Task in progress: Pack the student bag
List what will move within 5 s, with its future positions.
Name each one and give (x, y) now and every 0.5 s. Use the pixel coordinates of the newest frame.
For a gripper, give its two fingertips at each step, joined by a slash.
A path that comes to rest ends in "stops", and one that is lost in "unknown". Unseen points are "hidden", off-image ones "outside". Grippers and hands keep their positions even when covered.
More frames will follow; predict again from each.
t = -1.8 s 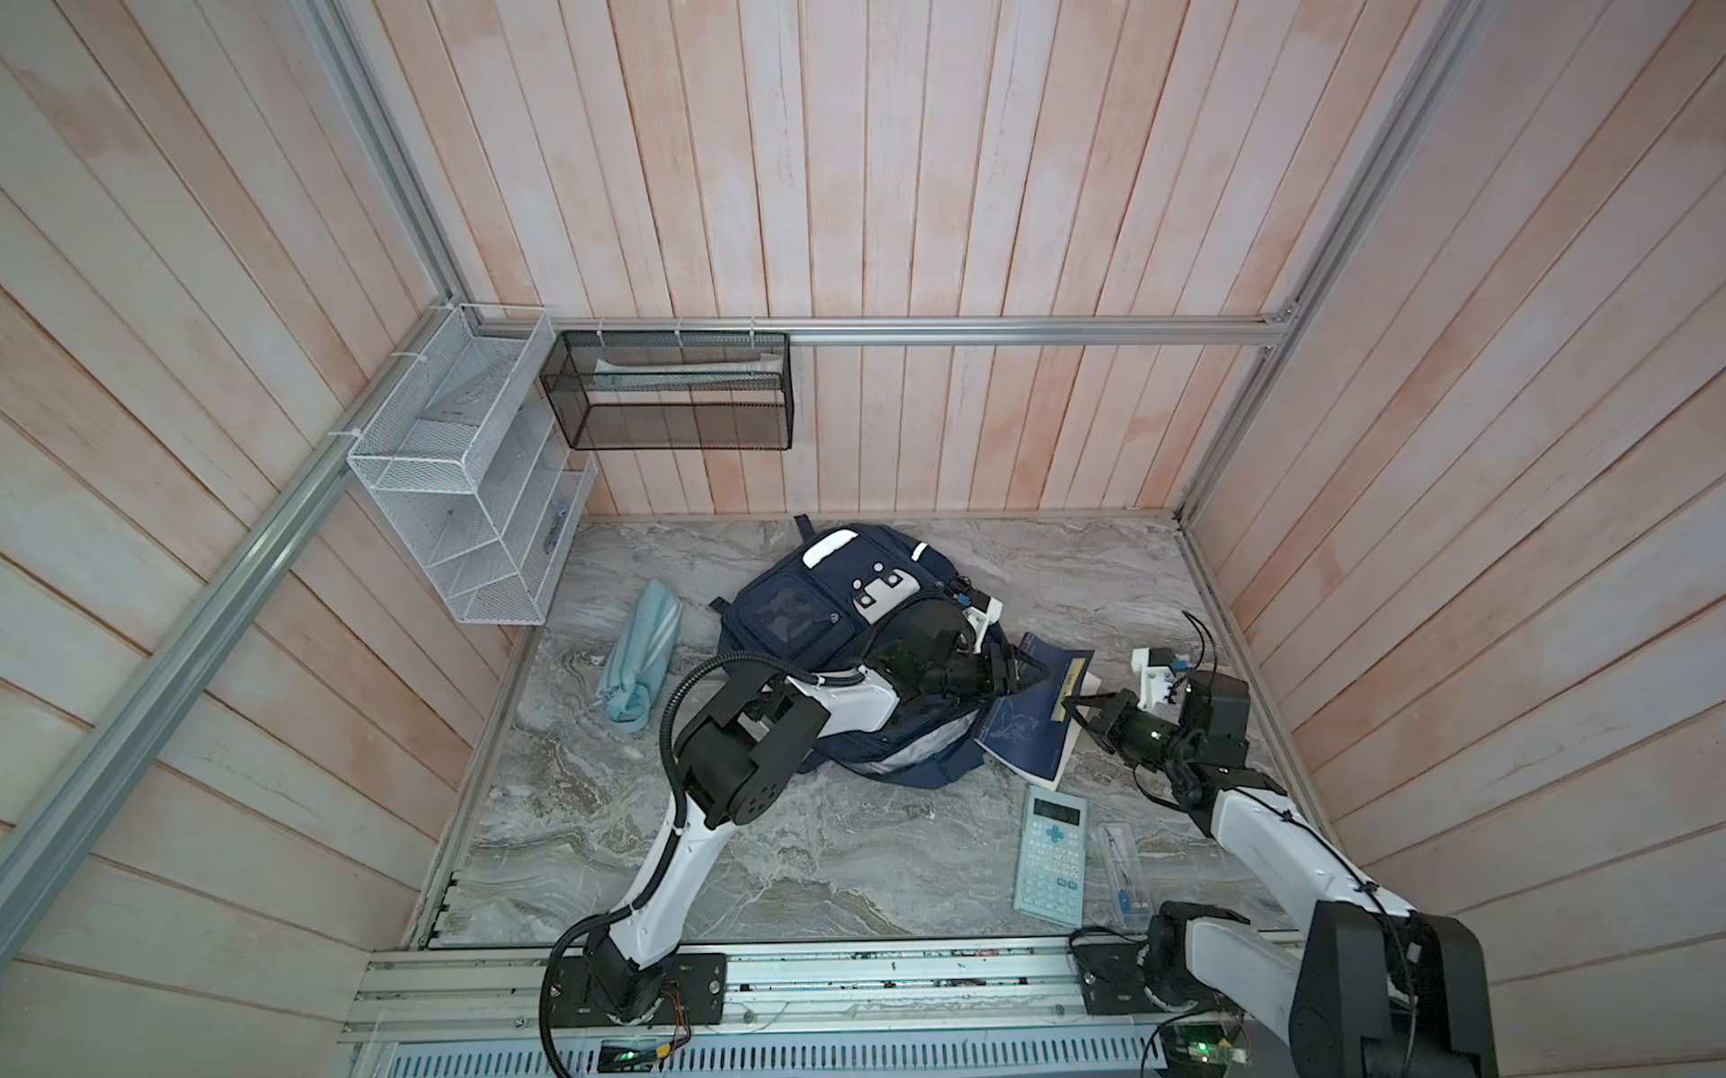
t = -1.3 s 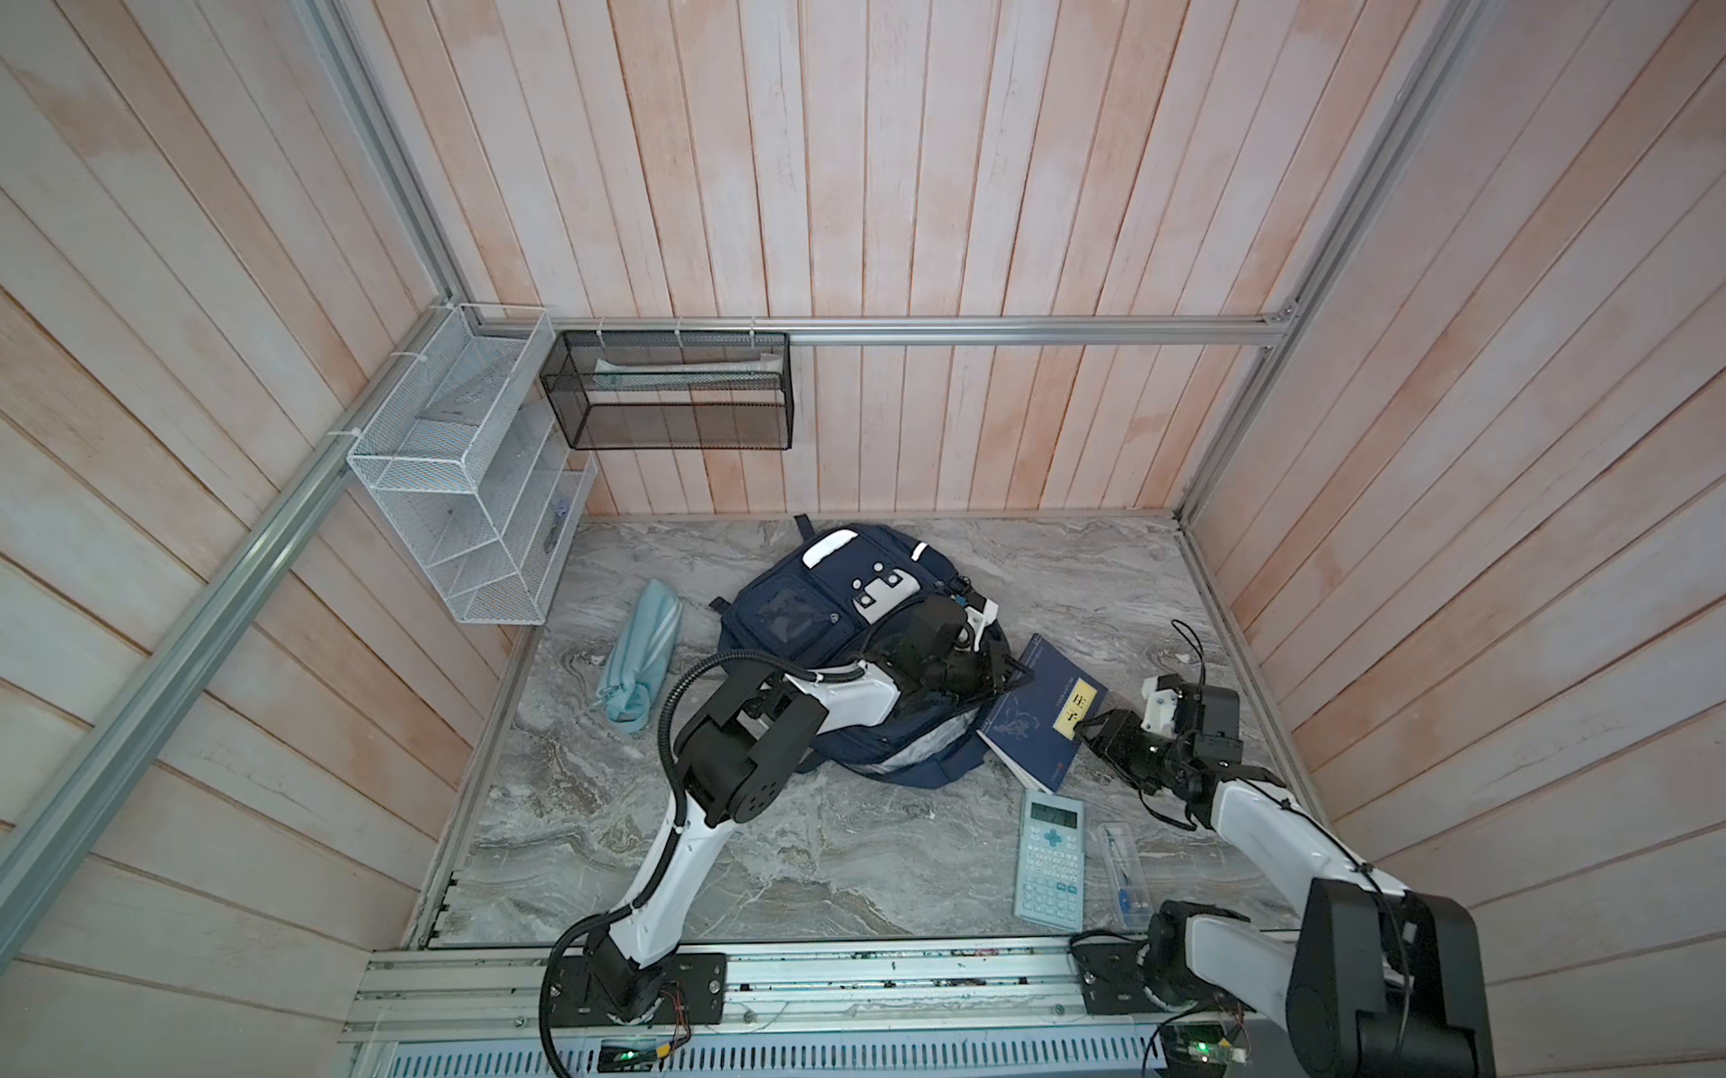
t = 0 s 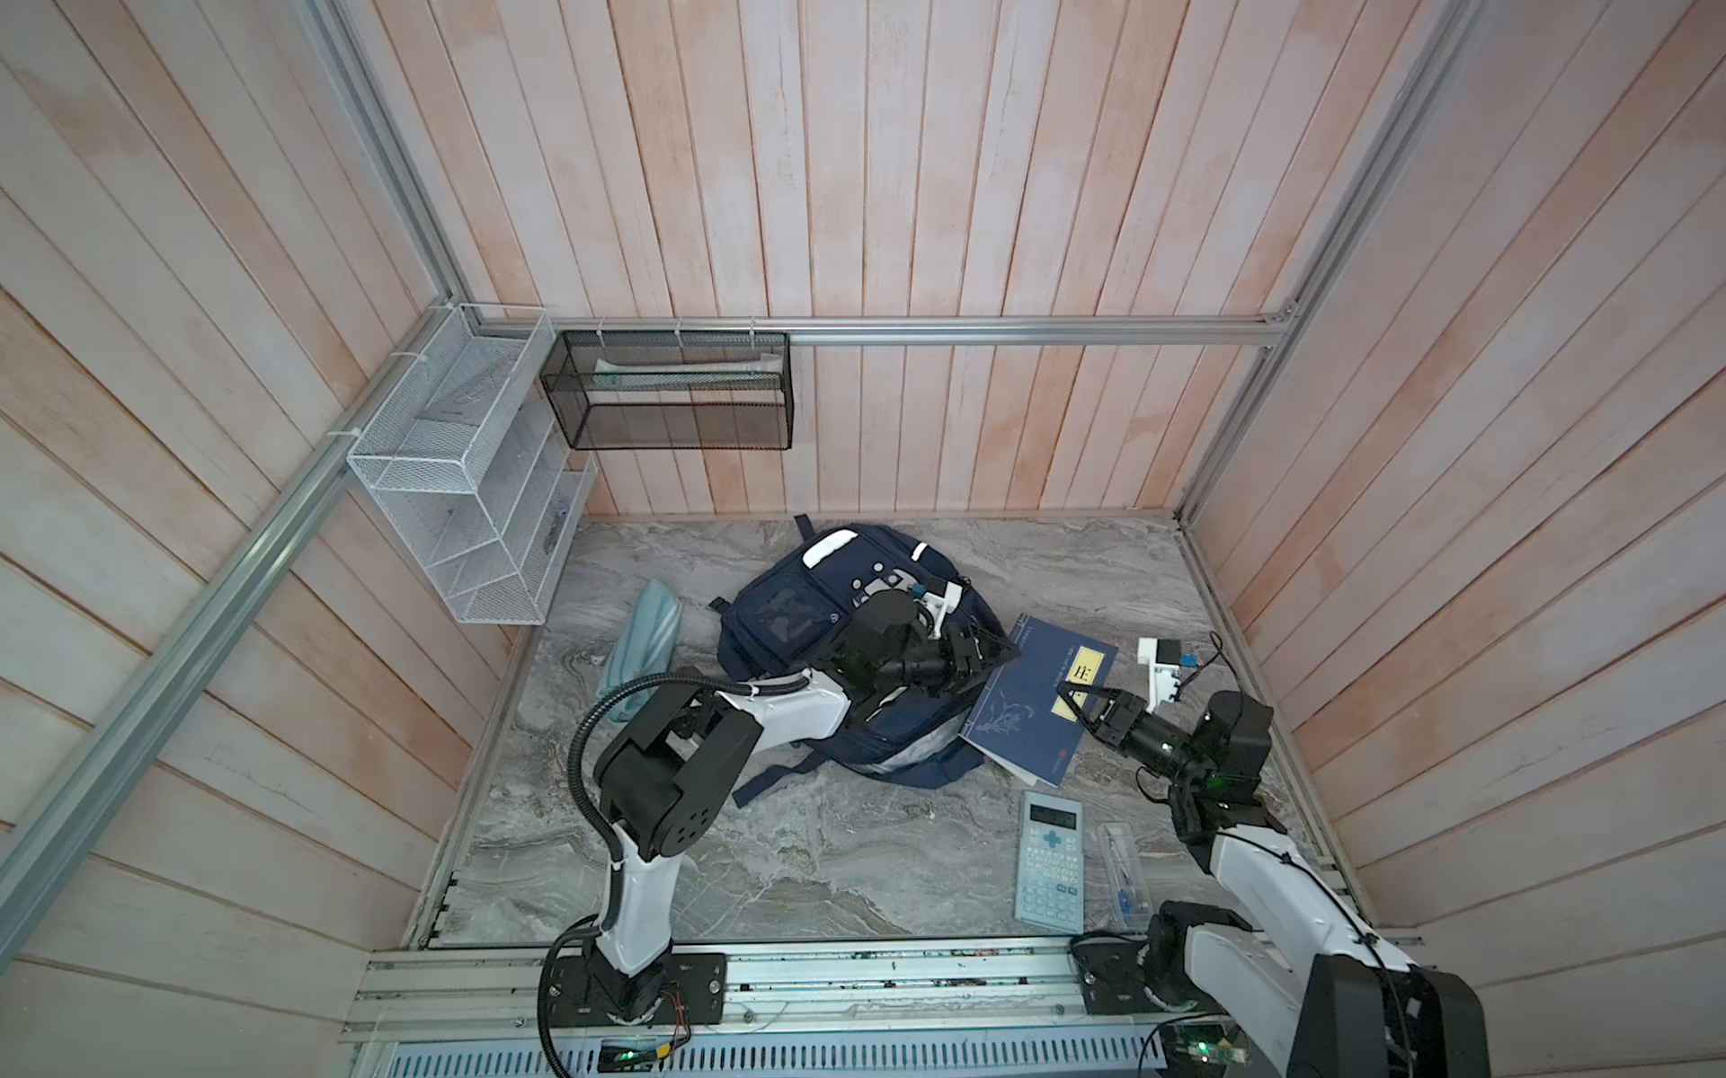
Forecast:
blue book with yellow label: (1041, 698) (1054, 720) (1035, 726) (990, 702) (941, 676) (909, 660) hidden hidden hidden hidden hidden
robot's left gripper: (1003, 663)/(1018, 651) (909, 663)/(946, 676) (908, 685)/(951, 718) (910, 629)/(912, 631) (897, 600)/(899, 601) (905, 631)/(907, 631) (880, 664)/(924, 668) (754, 705)/(788, 682) (783, 697)/(784, 697) (796, 680)/(796, 680) (797, 688)/(797, 688)
robot's right gripper: (1060, 687)/(1061, 687) (1072, 701)/(1073, 702) (1064, 711)/(1065, 712) (1041, 691)/(1041, 692) (936, 633)/(937, 635) (937, 643)/(949, 654) (940, 717)/(967, 729) (876, 763)/(909, 765) (862, 771)/(892, 763) (790, 721)/(819, 712) (830, 727)/(832, 726)

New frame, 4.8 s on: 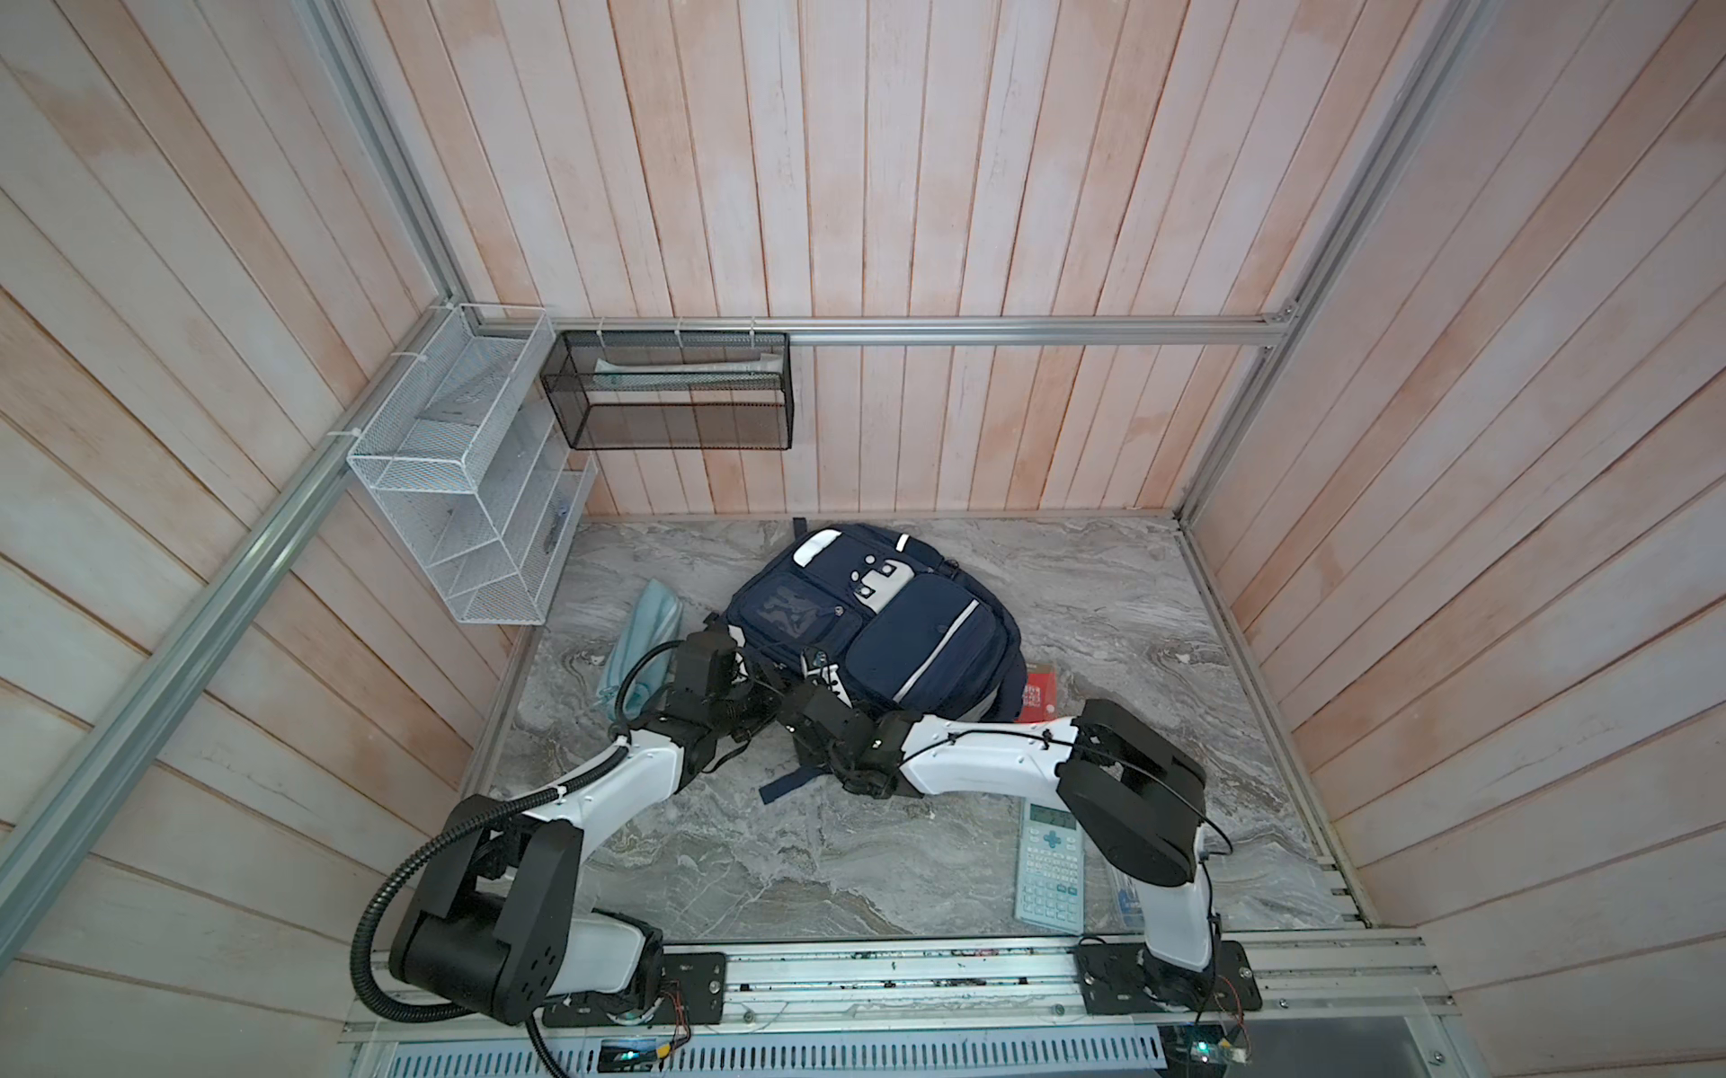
robot's left gripper: (795, 686)/(796, 686) (793, 676)/(794, 676) (776, 658)/(798, 642) (789, 730)/(817, 698) (794, 682)/(794, 681) (758, 662)/(776, 644) (795, 752)/(822, 721) (814, 706)/(815, 705) (788, 707)/(789, 706) (770, 684)/(773, 682) (731, 635)/(763, 616)
robot's right gripper: (814, 713)/(816, 712) (882, 763)/(885, 763) (893, 771)/(895, 771) (815, 748)/(817, 747) (884, 752)/(886, 752) (910, 747)/(912, 747) (825, 748)/(828, 748) (881, 738)/(883, 738) (967, 720)/(969, 720) (951, 733)/(988, 730) (973, 633)/(1008, 640)

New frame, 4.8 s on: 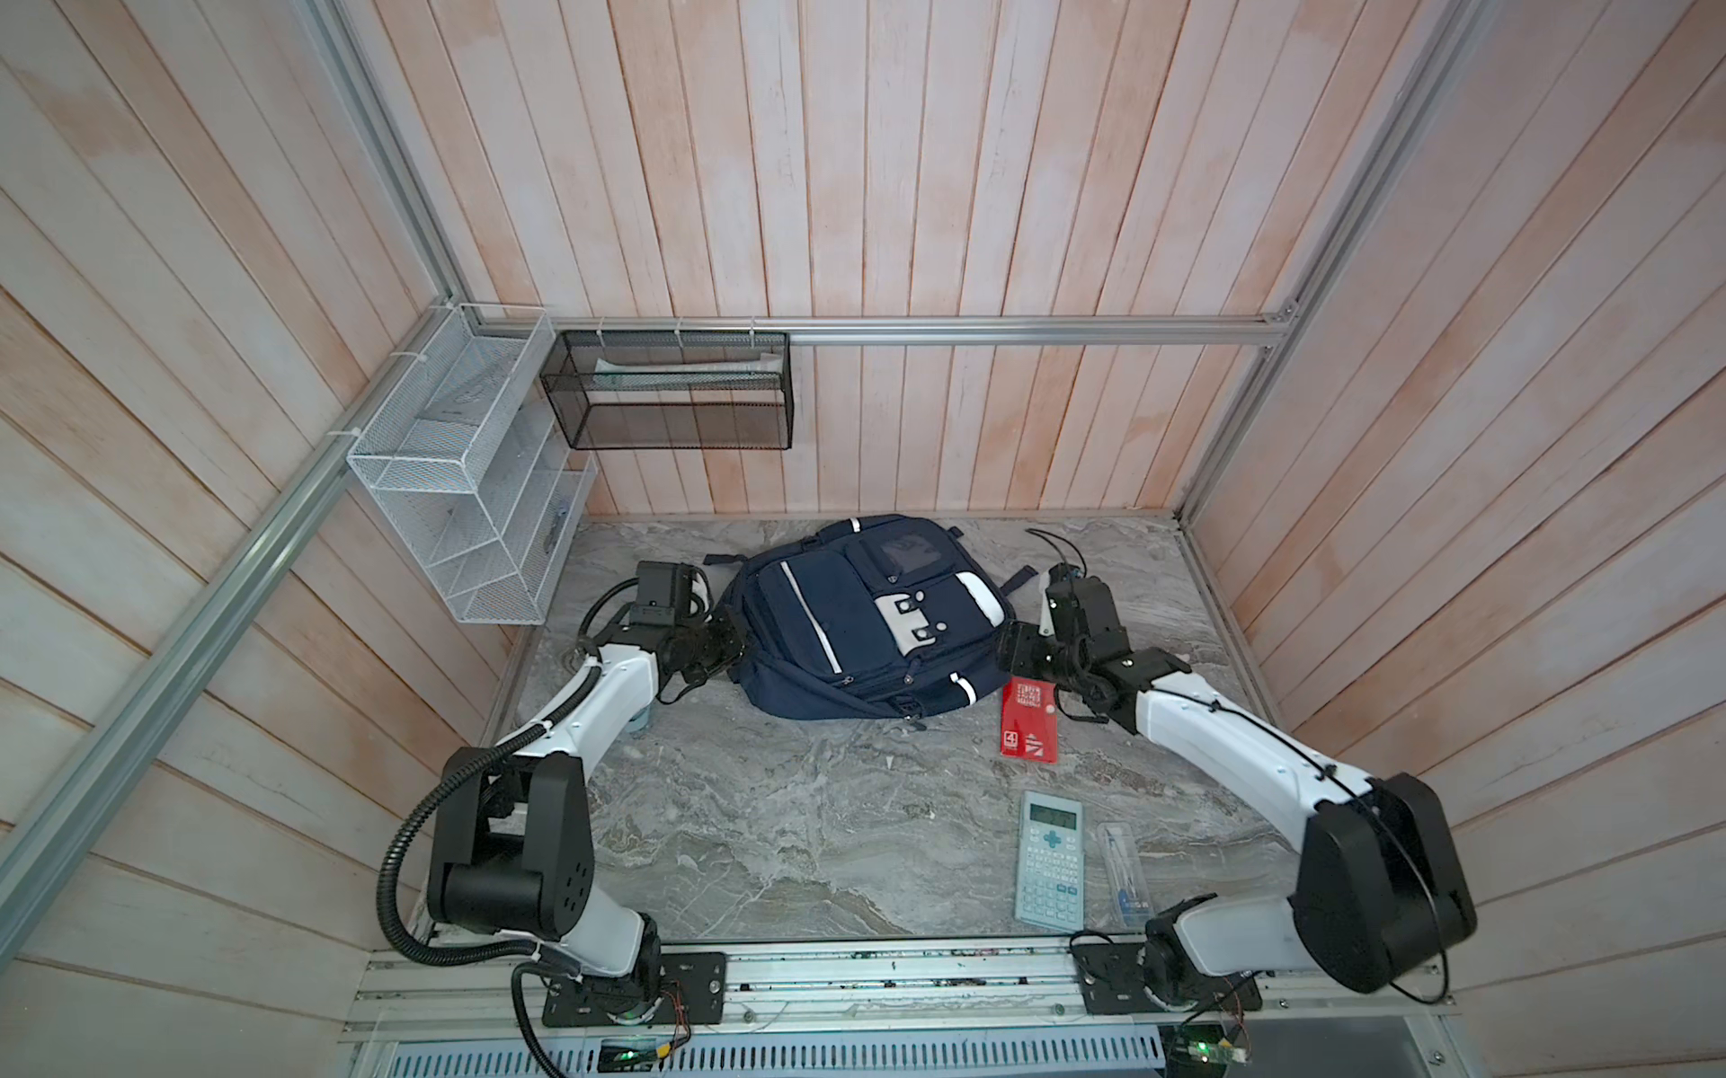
robot's left gripper: (747, 645)/(756, 640) (804, 634)/(839, 622) (885, 691)/(914, 694) (904, 665)/(924, 669) (895, 679)/(921, 684) (901, 680)/(902, 680) (886, 684)/(887, 684) (886, 685)/(887, 685) (887, 681)/(888, 681) (835, 700)/(836, 700) (807, 687)/(809, 686)
robot's right gripper: (992, 641)/(1033, 649) (956, 637)/(982, 644) (954, 692)/(982, 697) (951, 617)/(988, 621) (940, 641)/(972, 646) (950, 652)/(989, 650) (889, 654)/(922, 667) (906, 667)/(935, 698) (916, 685)/(918, 688) (941, 670)/(942, 671) (952, 631)/(961, 641)

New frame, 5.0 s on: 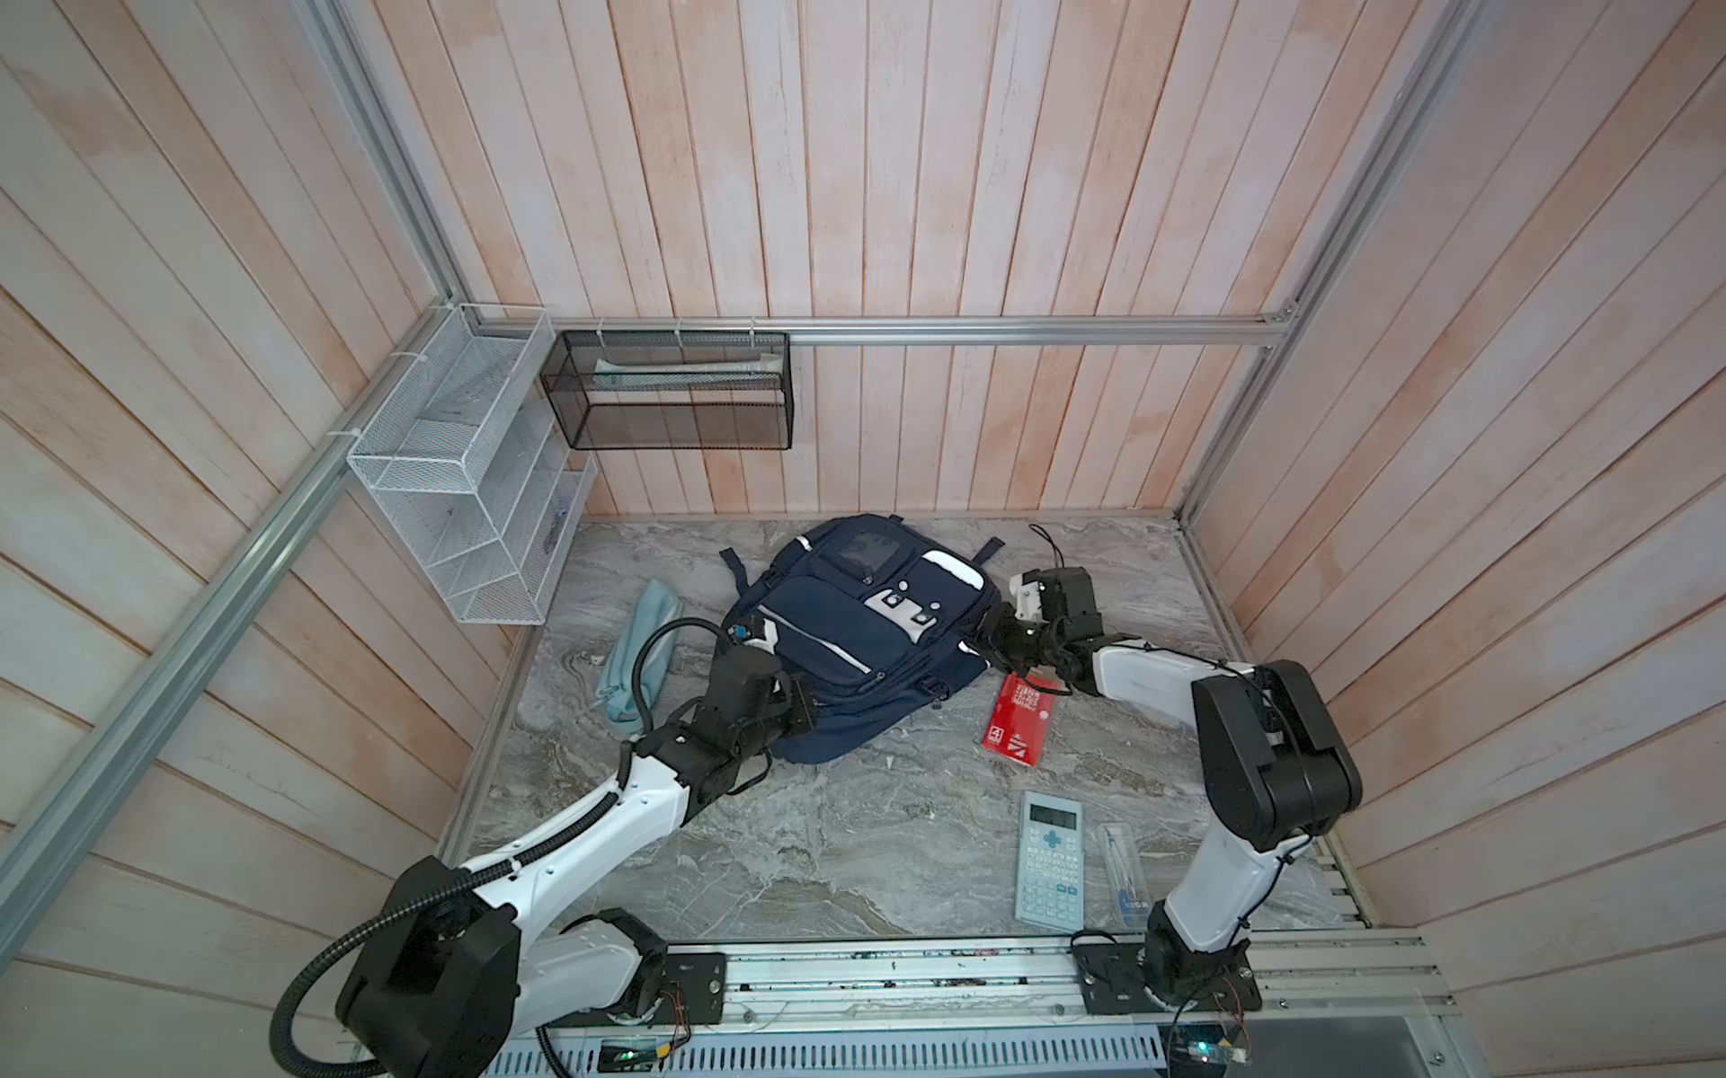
light blue pencil case: (639, 649) (639, 649) (639, 649) (639, 649) (639, 649) (639, 649) (639, 649) (639, 649) (645, 651) (718, 632) (832, 622)
robot's left gripper: (810, 689)/(811, 688) (856, 701)/(857, 700) (817, 694)/(818, 693) (809, 696)/(810, 695) (852, 703)/(853, 703) (803, 694)/(804, 694) (763, 649)/(764, 649) (690, 631)/(740, 611) (615, 660)/(663, 639) (662, 622)/(663, 621) (835, 645)/(835, 645)
robot's right gripper: (952, 628)/(964, 642) (881, 701)/(901, 718) (944, 694)/(946, 696) (954, 636)/(976, 652) (881, 694)/(905, 719) (911, 690)/(912, 692) (928, 682)/(929, 683) (871, 691)/(892, 704) (884, 686)/(912, 699) (905, 684)/(933, 694) (848, 657)/(884, 661)

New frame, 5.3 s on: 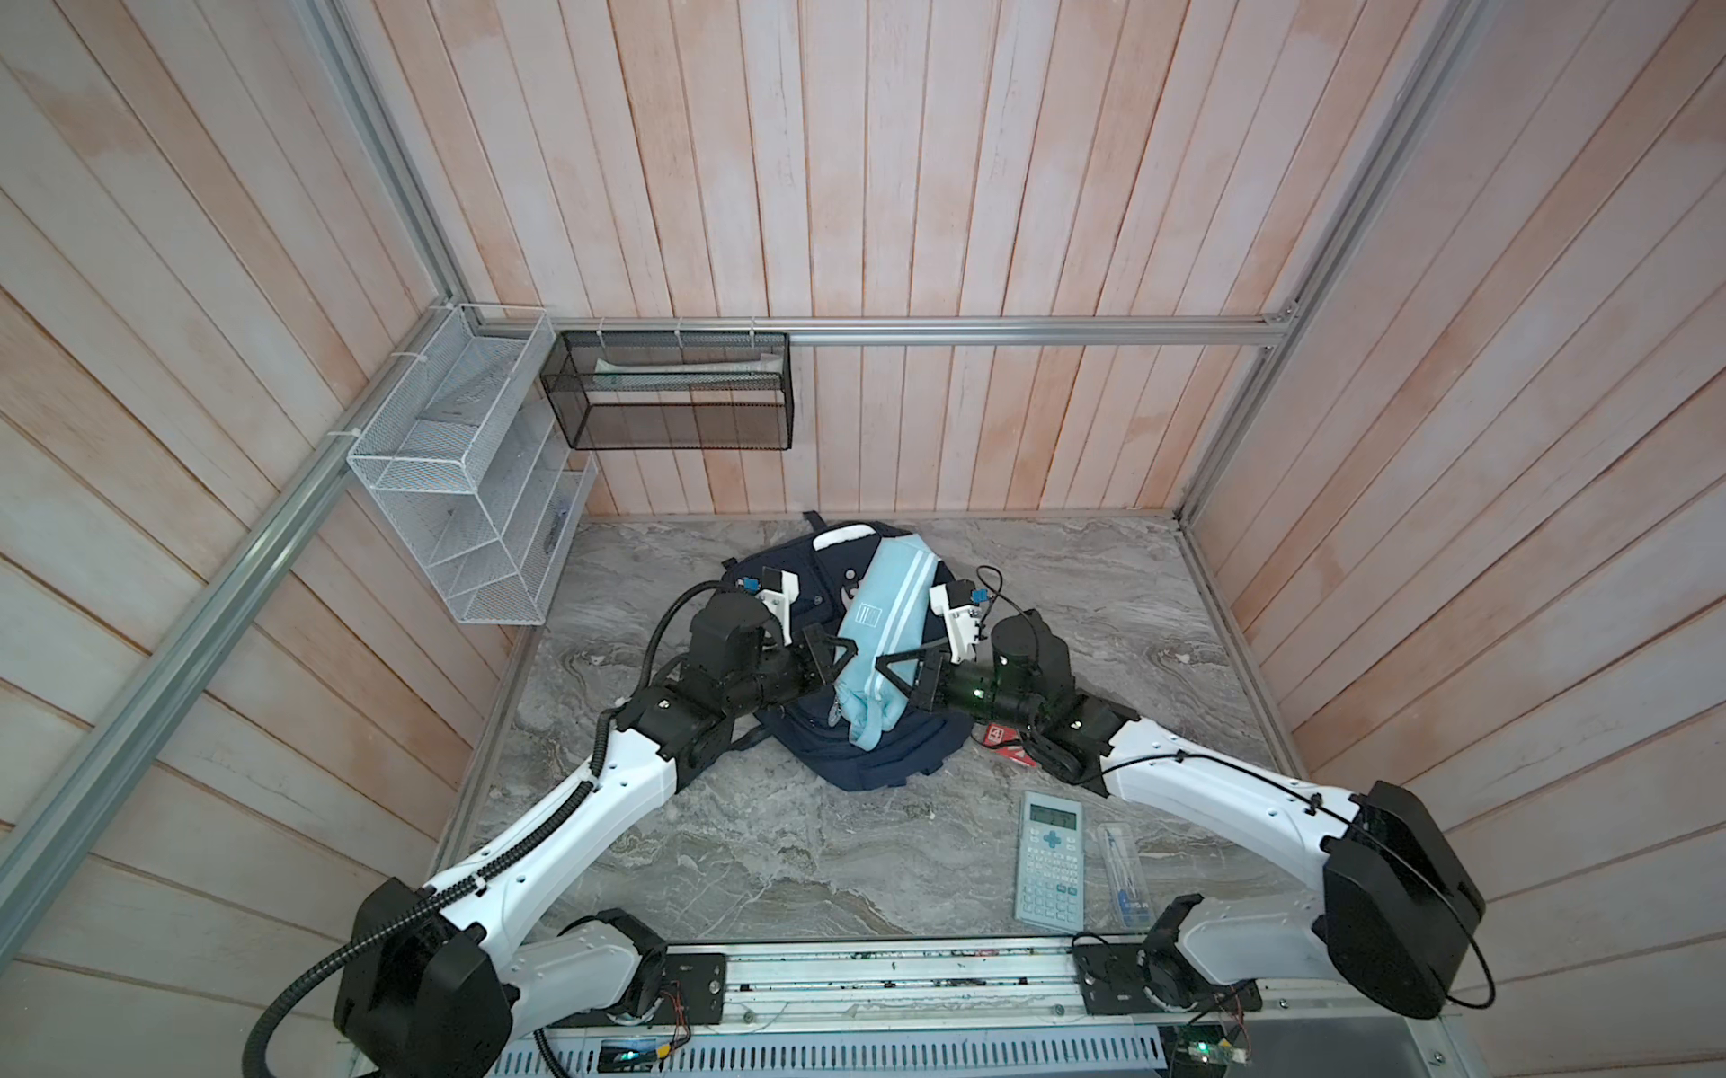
navy backpack: (844, 652) (844, 652) (844, 650) (844, 649) (840, 657) (831, 660) (830, 661) (820, 667) stops
light blue pencil case: (882, 639) (1030, 617) (1044, 664) (993, 686) (944, 695) hidden hidden hidden hidden hidden hidden
robot's left gripper: (854, 648)/(854, 647) (848, 647)/(864, 649) (848, 688)/(882, 710) (870, 648)/(872, 649) (862, 627)/(864, 628) (861, 623)/(863, 623) (861, 626)/(863, 626) (862, 622)/(863, 622) (858, 630)/(859, 630) (857, 641)/(859, 642) (858, 644)/(879, 651)
robot's right gripper: (877, 661)/(878, 661) (1012, 640)/(1013, 640) (1040, 679)/(1041, 680) (981, 712)/(982, 712) (891, 660)/(892, 660) (826, 628)/(842, 641) (887, 599)/(900, 611) (804, 639)/(805, 640) (804, 597)/(804, 598) (830, 632)/(850, 646) (933, 656)/(966, 670)

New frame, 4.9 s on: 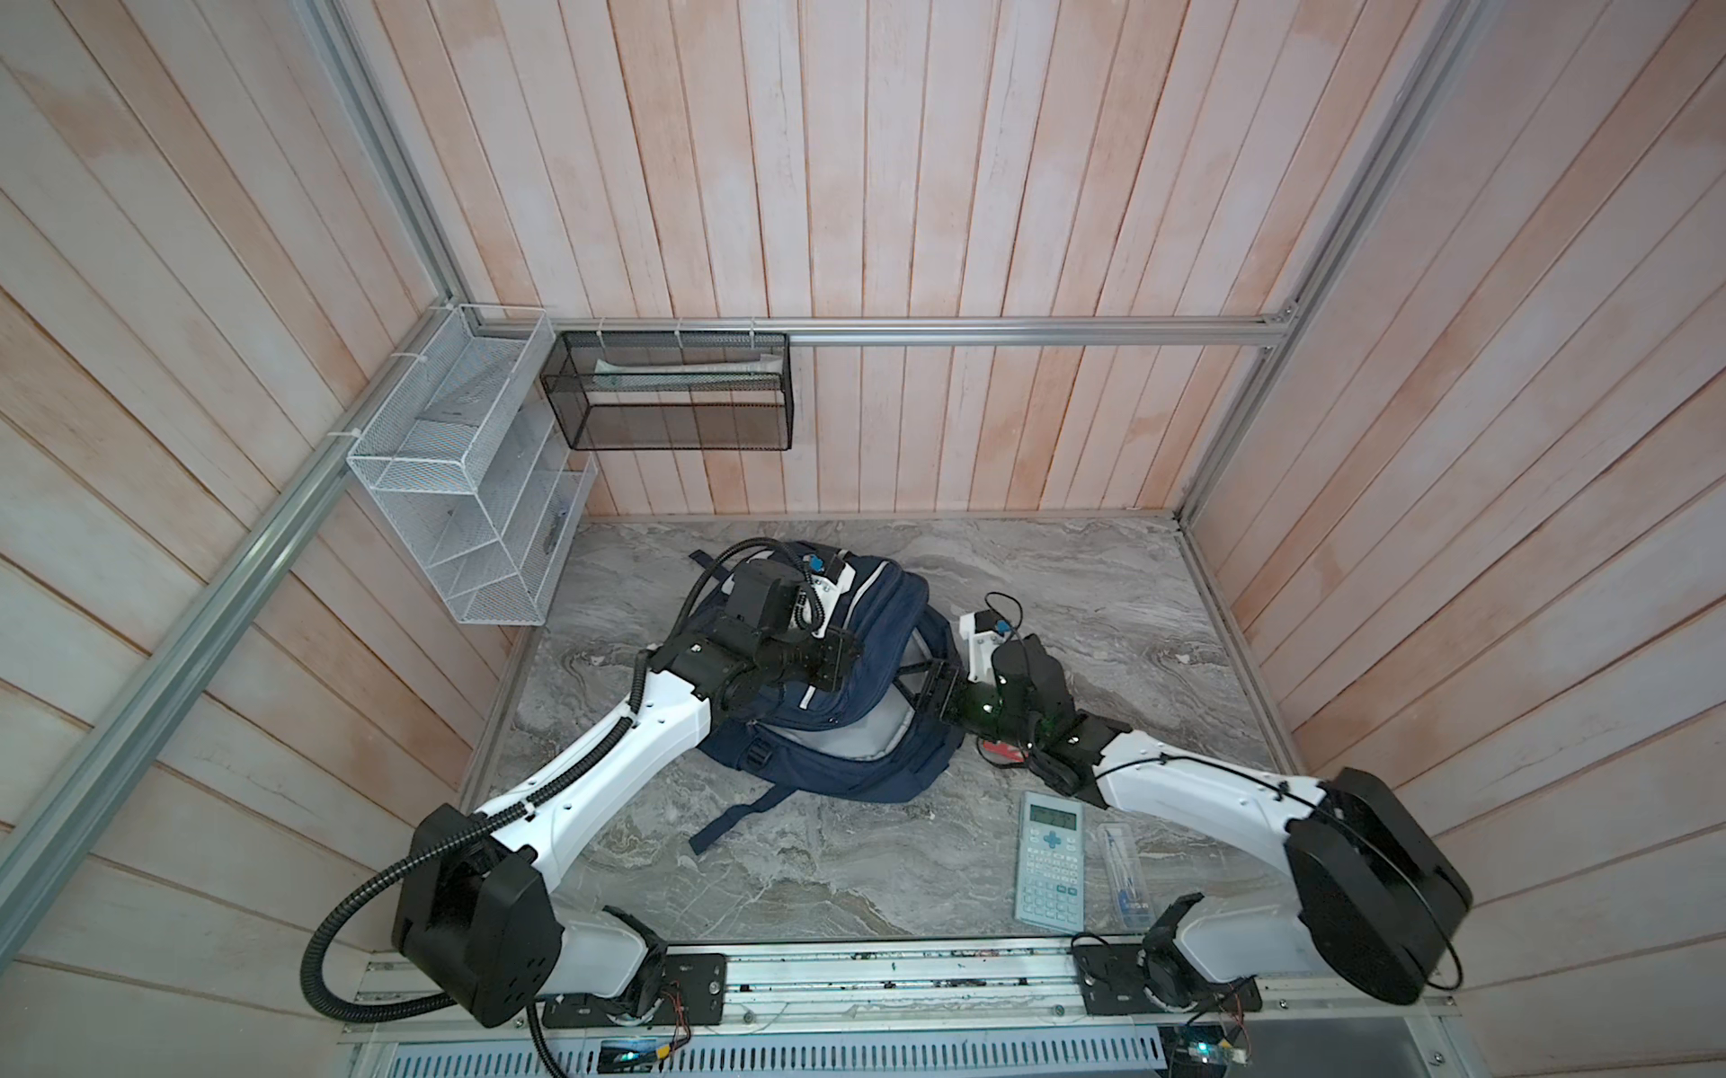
flat red packet: (1019, 717) (1019, 717) (1019, 717) (1019, 717) (1022, 711) (1044, 693) (1071, 668) (1005, 676) (909, 679) hidden (903, 698)
robot's left gripper: (860, 649)/(864, 650) (948, 632)/(997, 653) (999, 699)/(1026, 707) (992, 708)/(1013, 713) (998, 708)/(1009, 709) (1010, 690)/(1044, 698) (927, 632)/(974, 646) (901, 677)/(903, 678) (870, 616)/(871, 617) (885, 626)/(887, 626) (892, 639)/(893, 639)
robot's right gripper: (891, 674)/(921, 687) (1069, 654)/(1104, 684) (1054, 695)/(1083, 720) (1039, 707)/(1062, 727) (1029, 708)/(1038, 718) (1053, 694)/(1055, 695) (1082, 673)/(1083, 675) (1032, 690)/(1034, 691) (909, 679)/(911, 680) (821, 647)/(823, 649) (893, 684)/(911, 698)

